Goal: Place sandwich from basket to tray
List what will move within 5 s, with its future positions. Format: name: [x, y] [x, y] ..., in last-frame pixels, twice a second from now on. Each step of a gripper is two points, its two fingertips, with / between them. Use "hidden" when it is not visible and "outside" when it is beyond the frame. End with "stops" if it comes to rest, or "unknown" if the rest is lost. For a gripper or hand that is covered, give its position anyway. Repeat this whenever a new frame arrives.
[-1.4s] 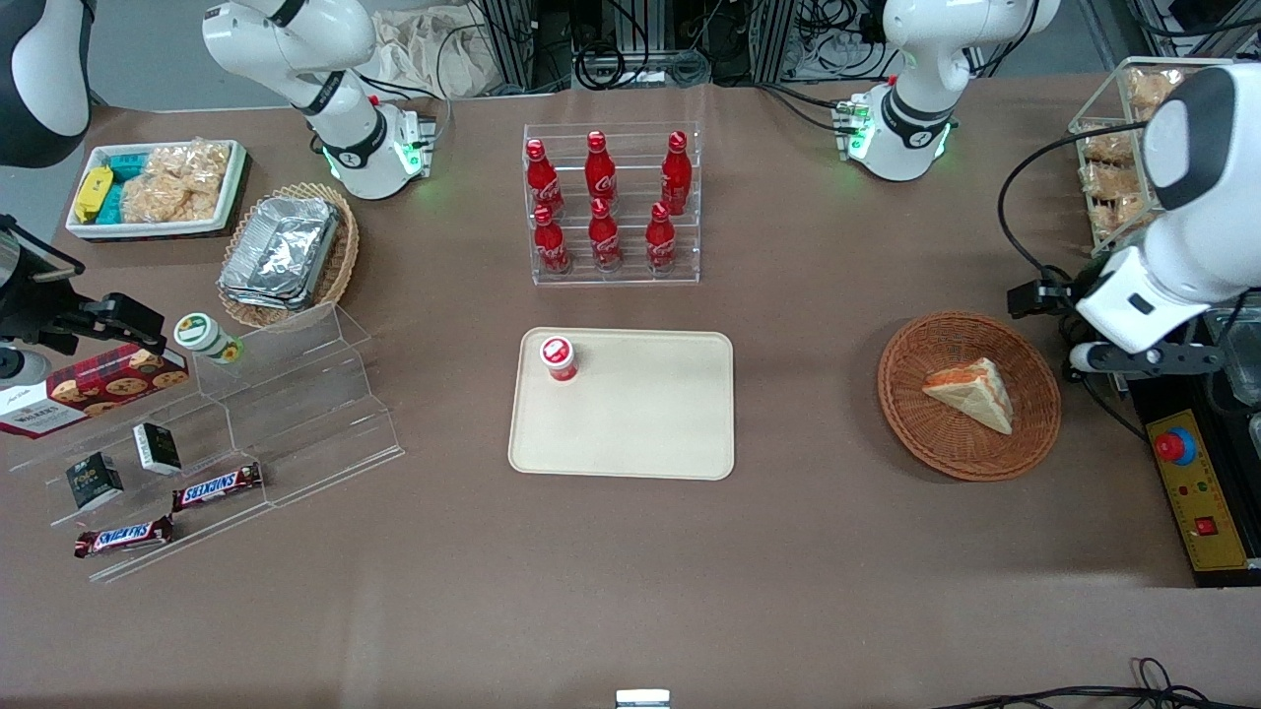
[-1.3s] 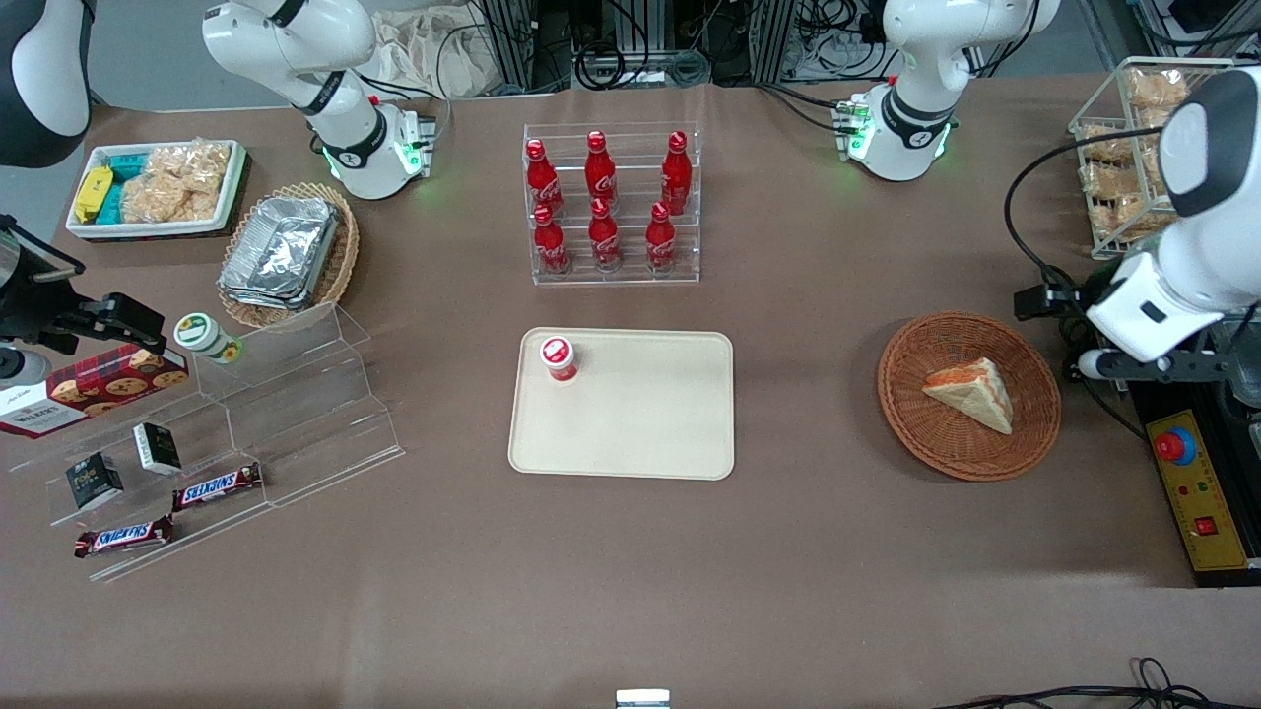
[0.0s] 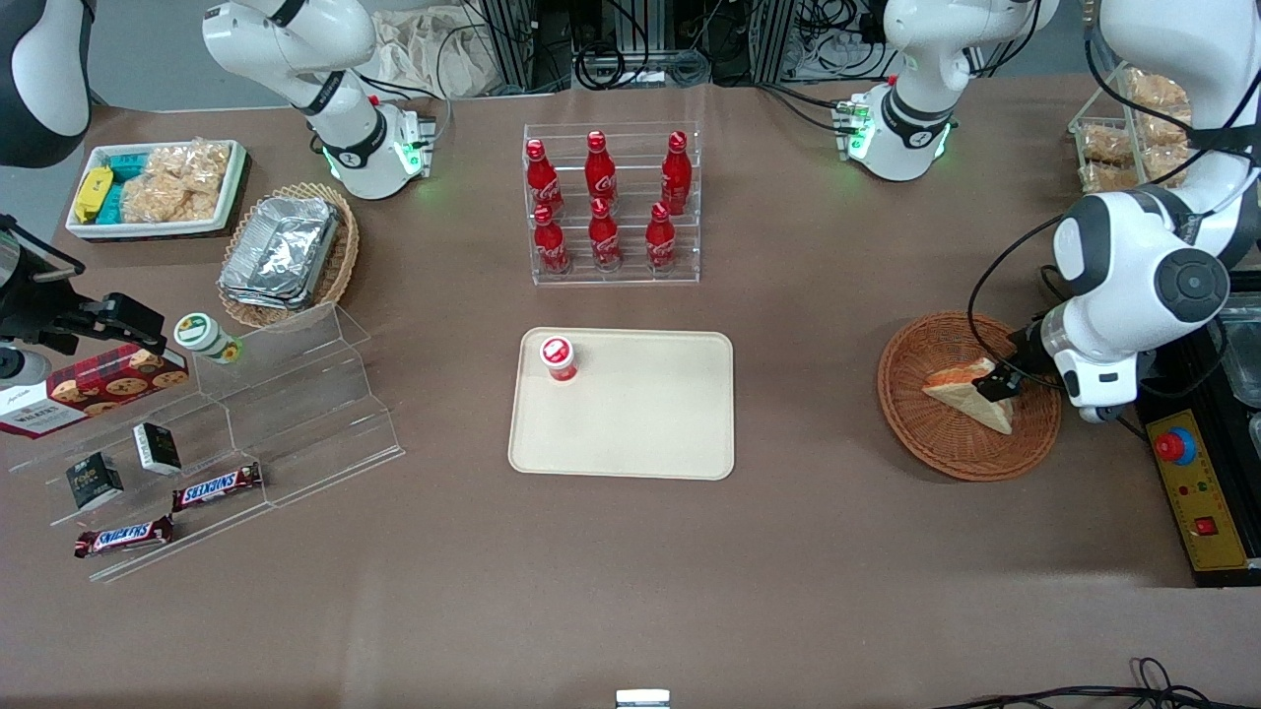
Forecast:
triangular sandwich: [975, 392] [975, 392] [975, 392] [979, 396] [1033, 389] [954, 392] [766, 406] hidden hidden hidden [699, 425]
gripper: [989, 393]/[1018, 350] [980, 401]/[1003, 356] [968, 404]/[989, 361] [985, 402]/[990, 385] [1038, 393]/[1045, 379] [923, 374]/[937, 370] [763, 402]/[775, 401] [714, 401]/[726, 400] [700, 411]/[713, 409] [691, 417]/[742, 409] [779, 408]/[841, 388]

